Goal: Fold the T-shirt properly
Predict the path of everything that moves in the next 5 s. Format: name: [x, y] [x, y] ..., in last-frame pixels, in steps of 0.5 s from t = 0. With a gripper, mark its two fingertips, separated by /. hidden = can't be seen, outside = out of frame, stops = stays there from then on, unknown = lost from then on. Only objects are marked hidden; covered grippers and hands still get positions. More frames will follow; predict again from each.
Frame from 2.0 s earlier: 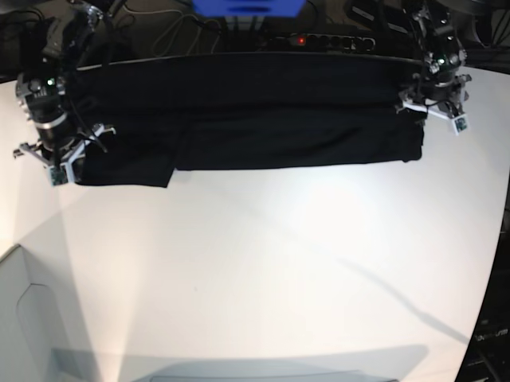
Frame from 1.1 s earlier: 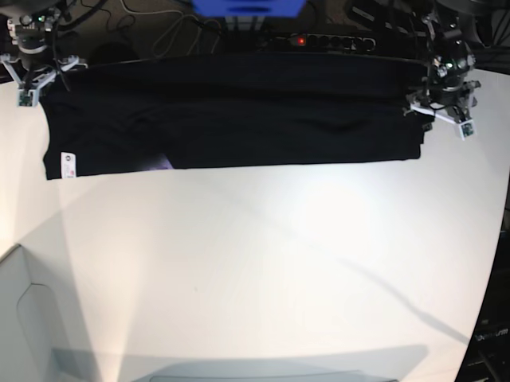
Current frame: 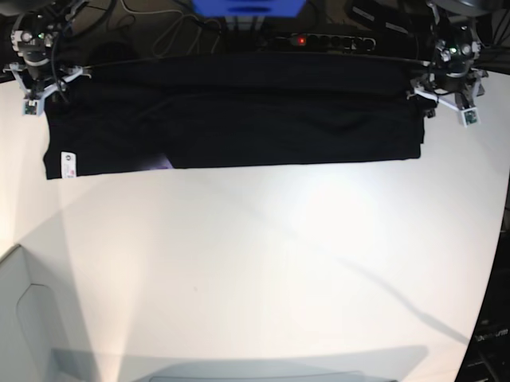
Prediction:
black T-shirt: [229, 113] [229, 113] [229, 113] [225, 115] [224, 116] [223, 117] [224, 118] [221, 120] [204, 123] [186, 125] [175, 126]
robot's left gripper: [457, 110]/[431, 116] [457, 109]/[430, 116] [450, 109]/[425, 116] [439, 99]/[416, 108] [430, 94]/[407, 103] [429, 99]/[407, 108] [423, 101]/[408, 108] [417, 107]/[415, 108] [363, 127]/[360, 127] [248, 135]/[245, 134] [217, 138]/[215, 136]
robot's right gripper: [59, 98]/[47, 97] [37, 117]/[21, 115] [95, 111]/[75, 111] [94, 116]/[75, 117] [96, 117]/[77, 118] [96, 121]/[77, 122] [97, 121]/[77, 122] [97, 123]/[77, 124] [97, 126]/[78, 127] [95, 130]/[76, 131] [97, 135]/[78, 137]

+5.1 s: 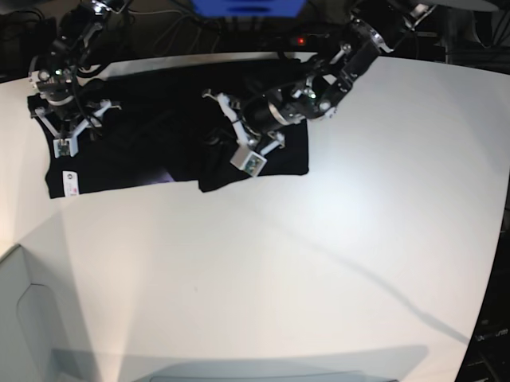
black T-shirt: [174, 127] [172, 127] [171, 127] [171, 127] [171, 127] [171, 127] [173, 127] [176, 129] [180, 130] [207, 129] [261, 123]
robot's left gripper: [209, 140]/[206, 139] [193, 137]/[191, 135] [188, 146]/[179, 140] [234, 168]/[211, 150] [352, 192]/[327, 189] [345, 180]/[320, 178] [338, 167]/[314, 166] [316, 167]/[293, 167] [316, 180]/[293, 180] [316, 180]/[293, 180] [322, 181]/[300, 183]
robot's right gripper: [97, 136]/[78, 138] [97, 136]/[78, 138] [101, 137]/[81, 139] [91, 155]/[70, 157] [100, 169]/[75, 172] [63, 158]/[39, 155] [68, 150]/[45, 147] [71, 151]/[69, 151] [69, 173]/[66, 173] [166, 162]/[163, 163] [261, 140]/[258, 142]

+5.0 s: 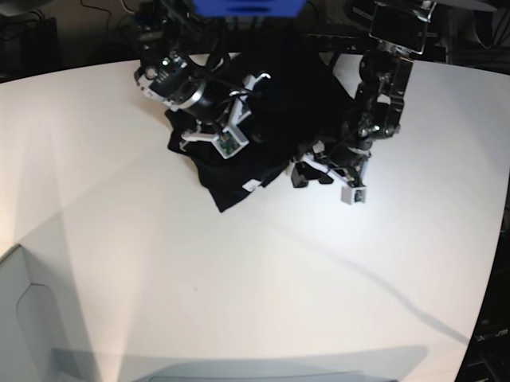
black T-shirt: [261, 123] [253, 121] [252, 129] [257, 150] [276, 153] stops
robot's left gripper: [322, 181]/[299, 183] [375, 136]/[353, 141] [328, 111]/[315, 114] [330, 155]/[317, 159] [333, 156]/[320, 160] [352, 150]/[331, 155] [413, 127]/[394, 136] [420, 125]/[402, 134] [432, 126]/[414, 136] [453, 120]/[437, 131] [457, 119]/[440, 131]
robot's right gripper: [261, 139]/[258, 142] [247, 148]/[244, 150] [247, 150]/[244, 153] [267, 167]/[264, 170] [329, 159]/[327, 163] [328, 160]/[326, 164] [334, 162]/[332, 166] [333, 161]/[313, 195] [293, 123]/[272, 153] [324, 136]/[307, 171] [330, 117]/[317, 149]

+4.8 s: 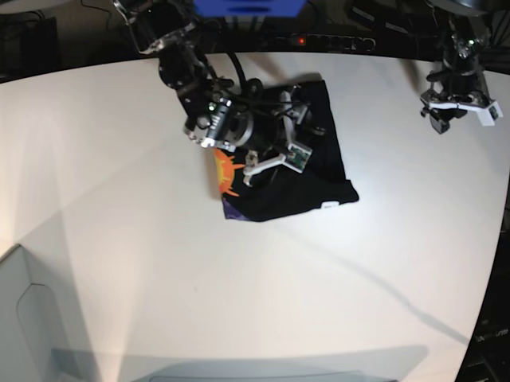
black T-shirt: [278, 151] [280, 153] [282, 156] [282, 156] [283, 154] [284, 152] [283, 145] [282, 139] stops
robot's left gripper: [456, 119]/[439, 131] [470, 118]/[454, 131] [473, 115]/[458, 128] [424, 111]/[408, 122] [358, 109]/[340, 117] [320, 109]/[312, 111] [313, 87]/[311, 88] [313, 83]/[311, 84] [330, 72]/[295, 67] [296, 104]/[263, 100] [251, 100]/[220, 80]
robot's right gripper: [317, 132]/[302, 163] [343, 83]/[337, 117] [333, 111]/[323, 146] [311, 97]/[301, 132] [274, 129]/[256, 161] [256, 141]/[236, 171] [242, 150]/[220, 179] [249, 153]/[226, 181] [253, 162]/[230, 190] [251, 163]/[228, 190] [248, 171]/[225, 198]

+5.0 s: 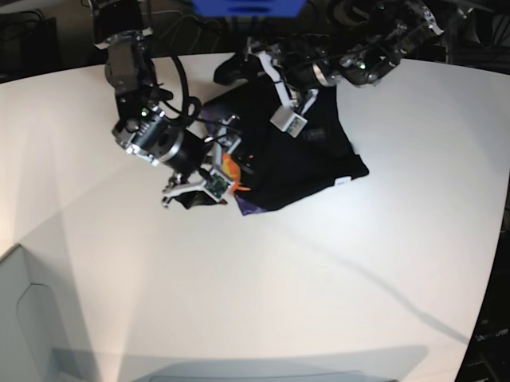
robot's left gripper: [251, 100]/[220, 80] [274, 144]/[241, 129] [371, 186]/[339, 192] [384, 164]/[362, 182] [355, 170]/[338, 179] [346, 163]/[345, 163] [356, 133]/[355, 134] [355, 140]/[354, 141] [359, 126]/[357, 127] [358, 123]/[357, 124] [356, 112]/[338, 119]
robot's right gripper: [248, 171]/[225, 198] [234, 201]/[209, 228] [195, 226]/[165, 245] [202, 213]/[173, 231] [202, 204]/[173, 222] [202, 202]/[173, 220] [202, 203]/[173, 221] [241, 171]/[214, 196] [265, 143]/[243, 167] [266, 143]/[245, 166] [267, 154]/[245, 178]

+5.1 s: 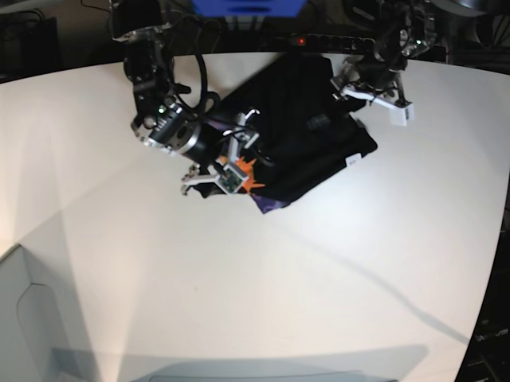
black T-shirt: [289, 134] [281, 140] [262, 155] [216, 165] [194, 173] [188, 173] [184, 171] [182, 171] [181, 171] [191, 170] [197, 169]
robot's left gripper: [351, 106]/[334, 114] [333, 110]/[317, 119] [314, 139]/[310, 140] [253, 202]/[249, 198] [223, 246]/[210, 223] [284, 245]/[262, 241] [271, 216]/[249, 214] [245, 217]/[236, 216] [228, 235]/[227, 235] [273, 204]/[272, 204] [280, 198]/[267, 198]
robot's right gripper: [268, 161]/[245, 186] [267, 164]/[244, 191] [206, 211]/[177, 230] [140, 225]/[109, 235] [106, 200]/[75, 206] [106, 200]/[75, 206] [107, 199]/[76, 205] [109, 191]/[78, 197] [109, 192]/[78, 197] [123, 193]/[92, 200] [130, 193]/[99, 201]

